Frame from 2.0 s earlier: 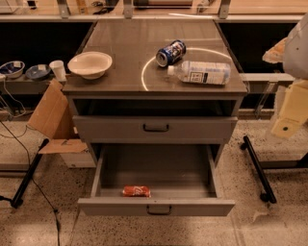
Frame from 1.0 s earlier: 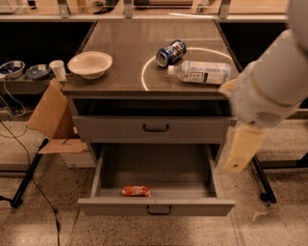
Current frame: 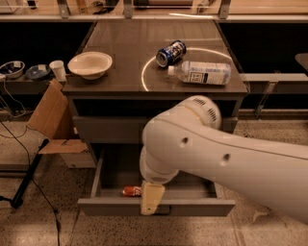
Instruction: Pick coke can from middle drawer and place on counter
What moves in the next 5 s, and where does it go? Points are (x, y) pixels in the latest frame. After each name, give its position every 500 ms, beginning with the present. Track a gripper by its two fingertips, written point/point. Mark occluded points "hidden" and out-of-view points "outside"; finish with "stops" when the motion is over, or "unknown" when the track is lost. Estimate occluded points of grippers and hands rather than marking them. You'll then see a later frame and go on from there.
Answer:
robot gripper with yellow fingers: (146, 213)/(147, 148) (134, 211)/(137, 152) (122, 209)/(127, 156) (124, 207)/(129, 156) (132, 201)/(135, 157) (137, 194)/(140, 156) (138, 184)/(141, 149) (136, 181)/(139, 149) (130, 189)/(136, 158) (129, 193)/(135, 162) (130, 194)/(135, 164)

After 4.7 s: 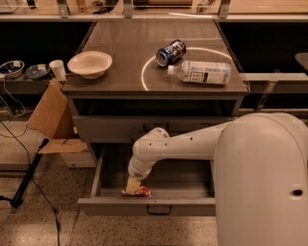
red coke can: (137, 192) (137, 192) (137, 192) (137, 192) (137, 192) (137, 191) (137, 191) (137, 191) (137, 190) (139, 190) (143, 187)
robot gripper with yellow fingers: (130, 194)/(135, 163) (130, 194)/(135, 164) (131, 195)/(135, 165) (132, 195)/(136, 166) (133, 196)/(137, 169) (134, 196)/(138, 175) (134, 196)/(138, 180) (134, 196)/(137, 183) (133, 196)/(137, 183) (135, 195)/(138, 182) (138, 193)/(142, 180)

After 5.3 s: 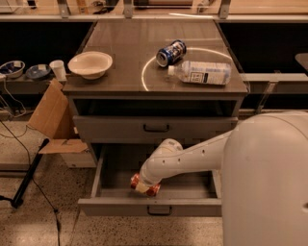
red coke can: (145, 185) (143, 176) (141, 170) (144, 160) (150, 141) (152, 128) (152, 123) (152, 114) (153, 97) (154, 74) (157, 62)
robot gripper with yellow fingers: (140, 191)/(145, 179) (138, 183)/(144, 170) (137, 177)/(143, 163) (138, 167)/(145, 152) (145, 149)/(152, 133) (147, 137)/(153, 120) (147, 133)/(153, 115) (147, 124)/(152, 106) (147, 107)/(152, 88) (148, 85)/(153, 65) (149, 72)/(155, 53)

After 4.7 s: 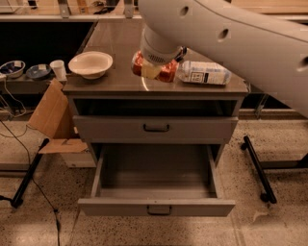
red coke can: (154, 67) (158, 60) (166, 55) (177, 50) (188, 42) (194, 39) (203, 41) (211, 43) (214, 43) (216, 44) (215, 47)
robot gripper with yellow fingers: (149, 77)/(154, 58) (150, 70)/(156, 51) (157, 65)/(163, 46) (167, 59)/(174, 42) (179, 50)/(185, 34) (185, 47)/(192, 31) (195, 49)/(202, 33) (203, 51)/(210, 35) (205, 51)/(214, 35) (207, 52)/(215, 36) (207, 55)/(215, 39)

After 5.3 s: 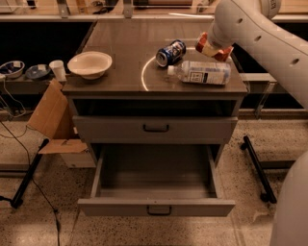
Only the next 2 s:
red coke can: (214, 47) (216, 45) (214, 47) (212, 51) (209, 54)
robot gripper with yellow fingers: (206, 55)/(215, 39) (208, 53)/(216, 37) (208, 54)/(216, 36) (206, 56)/(216, 33) (205, 58)/(215, 31)

